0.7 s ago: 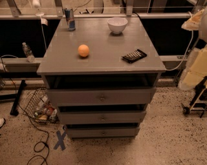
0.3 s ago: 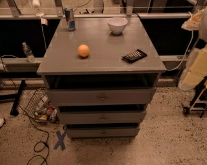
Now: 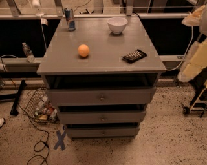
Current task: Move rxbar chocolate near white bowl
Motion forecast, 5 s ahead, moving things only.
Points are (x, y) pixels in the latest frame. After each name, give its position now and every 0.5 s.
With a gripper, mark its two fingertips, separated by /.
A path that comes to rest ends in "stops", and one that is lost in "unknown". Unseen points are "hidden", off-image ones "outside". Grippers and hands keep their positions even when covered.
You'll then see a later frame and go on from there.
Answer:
black rxbar chocolate bar: (134, 56) (134, 56) (134, 56) (134, 56) (134, 56) (134, 56) (134, 56) (134, 56) (133, 56) (134, 53) (135, 42)
robot gripper: (181, 79)/(183, 22) (173, 65)/(176, 21) (162, 60)/(169, 27) (152, 61)/(162, 36) (144, 63)/(155, 43) (137, 64)/(148, 44) (129, 65)/(140, 46) (127, 64)/(134, 50) (127, 62)/(131, 53) (127, 58)/(129, 51) (128, 47)/(131, 41)

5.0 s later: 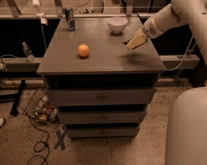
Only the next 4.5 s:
black rxbar chocolate bar: (135, 42) (133, 40) (131, 37) (129, 35) (130, 34) (130, 34) (130, 34) stops
robot gripper: (128, 47)/(131, 41) (126, 45)/(128, 38) (123, 42)/(126, 35) (122, 39)/(124, 33) (123, 37)/(125, 32) (123, 37)/(125, 32) (122, 37)/(125, 32) (122, 37)/(125, 32) (122, 39)/(127, 31) (122, 39)/(128, 30)

